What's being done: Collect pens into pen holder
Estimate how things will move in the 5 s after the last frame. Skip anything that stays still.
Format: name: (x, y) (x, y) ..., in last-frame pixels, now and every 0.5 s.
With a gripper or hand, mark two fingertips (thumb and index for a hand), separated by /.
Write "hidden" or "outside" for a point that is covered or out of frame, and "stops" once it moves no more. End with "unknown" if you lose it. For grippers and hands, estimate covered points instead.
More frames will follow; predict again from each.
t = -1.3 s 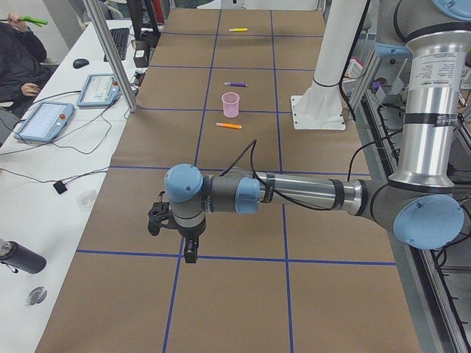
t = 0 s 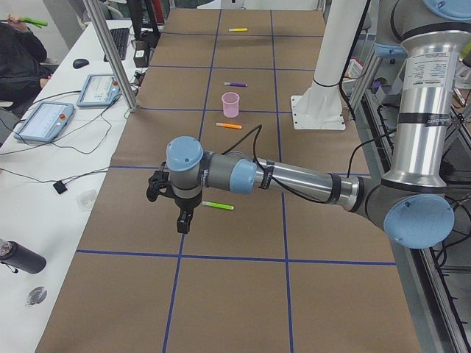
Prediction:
green pen: (218, 205) (218, 205) (218, 205) (218, 205) (218, 205) (218, 205) (218, 205) (217, 201) (212, 186) (208, 171) (201, 146)
hand on the left: (20, 19)/(10, 16) (18, 18)/(10, 16) (17, 16)/(10, 16) (16, 15)/(10, 16) (14, 13)/(10, 15) stops
robot's left gripper: (186, 230)/(194, 205) (186, 200)/(193, 178) (199, 191)/(202, 172) (203, 206)/(207, 187) (210, 209)/(214, 191) (213, 211)/(216, 196) (213, 212)/(215, 199) (214, 211)/(215, 201) (214, 206)/(215, 203) (208, 185)/(209, 181) (194, 144)/(195, 141)

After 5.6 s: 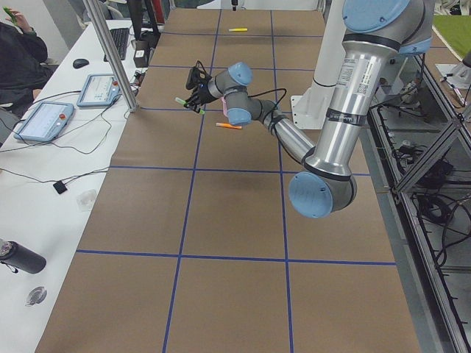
green pen: (190, 106) (192, 101) (194, 98) (194, 96) (194, 96) (195, 96) (195, 96) (197, 96) (207, 90) (217, 82) (221, 78)
yellow pen: (238, 29) (238, 29) (238, 29) (238, 29) (238, 29) (238, 29) (238, 29) (237, 29) (229, 26) (222, 23) (218, 23)
robot's left gripper: (185, 108)/(186, 104) (190, 100)/(191, 97) (190, 97)/(191, 94) (190, 96)/(191, 93) (191, 97)/(192, 94) (192, 97)/(192, 94) (192, 97)/(193, 94) (192, 97)/(193, 94) (203, 89)/(204, 87) (213, 83)/(215, 81) (219, 76)/(221, 74)
robot's right gripper: (234, 14)/(236, 9) (233, 21)/(234, 16) (232, 29)/(232, 23) (233, 32)/(233, 26) (234, 33)/(234, 29) (235, 34)/(234, 31) (235, 35)/(235, 32) (234, 34)/(234, 33) (227, 31)/(227, 30) (218, 27)/(218, 26) (216, 26)/(215, 25)

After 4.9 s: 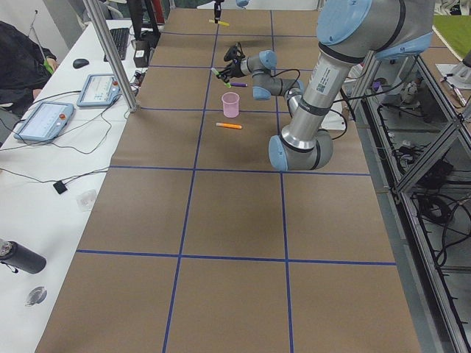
green pen: (221, 77) (223, 80) (226, 83) (226, 90) (227, 95) (229, 101) (230, 104) hidden hidden hidden hidden
yellow pen: (219, 23) (218, 22) (217, 22) (217, 22) (213, 19) (209, 16) (205, 13) (203, 19) (202, 24) (203, 27) (204, 29)
hand on the right: (49, 65)/(53, 71) (50, 65)/(54, 69) (52, 64)/(56, 68) (53, 63)/(57, 67) (54, 62)/(58, 66) stops
robot's left gripper: (217, 77)/(219, 75) (221, 79)/(223, 77) (222, 83)/(224, 81) (222, 89)/(224, 87) (221, 92)/(225, 88) (219, 93)/(229, 81) (209, 102)/(216, 88) (208, 115)/(213, 101) (211, 123)/(216, 110) (215, 128)/(218, 117) (217, 129)/(220, 121)
robot's right gripper: (216, 26)/(216, 25) (215, 26)/(215, 25) (215, 26)/(214, 25) (214, 26)/(214, 25) (214, 26)/(214, 25) (209, 23)/(209, 22) (201, 14)/(201, 13) (198, 14)/(197, 14) (199, 24)/(198, 24) (200, 28)/(199, 28) (201, 29)/(200, 29)

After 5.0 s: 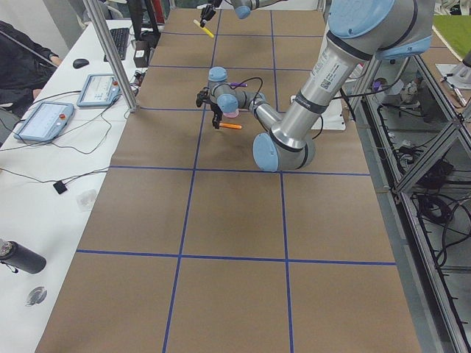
orange pen: (229, 126) (229, 126) (229, 126) (229, 125) (223, 122) (209, 116) (189, 96) (184, 94) (182, 94) (182, 92) (192, 91)
robot's left gripper: (217, 129)/(220, 121) (219, 129)/(221, 122) (221, 129)/(223, 123) (223, 128)/(223, 125) (214, 122)/(215, 119) (195, 112)/(196, 110) (180, 94)/(181, 92) (174, 93)/(175, 90) (174, 94)/(175, 91) (171, 90)/(172, 87) (190, 92)/(191, 89)
robot's right gripper: (201, 29)/(200, 29) (201, 29)/(199, 29) (200, 29)/(199, 29) (200, 29)/(199, 29) (200, 29)/(199, 29) (200, 40)/(199, 40) (210, 66)/(209, 65) (218, 86)/(216, 85) (223, 93)/(220, 91) (225, 83)/(220, 78) (223, 72)/(223, 64)

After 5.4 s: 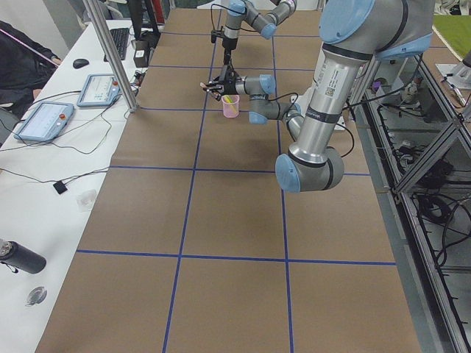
orange pen: (210, 92) (218, 85) (220, 86) (221, 89) (222, 91) (223, 93) (224, 95) (226, 99) (230, 104) stops
robot's left gripper: (207, 87)/(208, 84) (213, 81)/(214, 78) (214, 83)/(215, 81) (216, 85)/(217, 83) (216, 89)/(217, 86) (216, 90)/(218, 87) (218, 92)/(219, 90) (218, 89)/(223, 80) (219, 86)/(227, 71) stops
robot's right gripper: (225, 74)/(225, 66) (225, 79)/(227, 71) (225, 81)/(228, 73) (226, 82)/(229, 74) (226, 83)/(230, 75) (226, 86)/(229, 78) (226, 88)/(230, 79) (227, 88)/(230, 80) (228, 88)/(230, 82) (230, 89)/(232, 84) (230, 89)/(231, 85)

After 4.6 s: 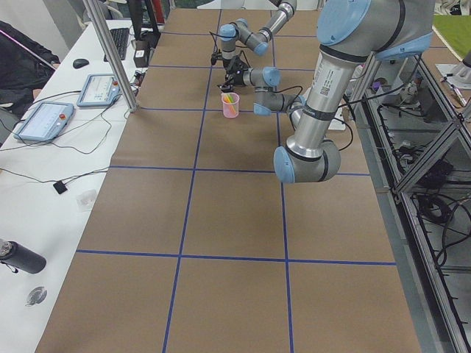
purple pen: hidden hidden hidden hidden hidden (225, 76) (225, 86) (227, 91) (228, 95) (229, 98) (230, 101)
robot's left gripper: (218, 86)/(226, 71) (218, 86)/(225, 71) (209, 89)/(216, 75) (191, 114)/(198, 99) (186, 137)/(192, 122) (184, 148)/(189, 133) (183, 152)/(189, 137) (183, 154)/(189, 139) (183, 156)/(189, 141) (183, 156)/(189, 141) (177, 160)/(183, 145)
robot's right gripper: (230, 89)/(232, 84) (231, 88)/(231, 86) (227, 81)/(228, 80) (217, 64)/(217, 63) (214, 63)/(213, 63) (221, 78)/(220, 77) (221, 86)/(220, 85) (223, 90)/(222, 89) (225, 94)/(224, 93) (228, 92)/(224, 89) (231, 76)/(226, 71)

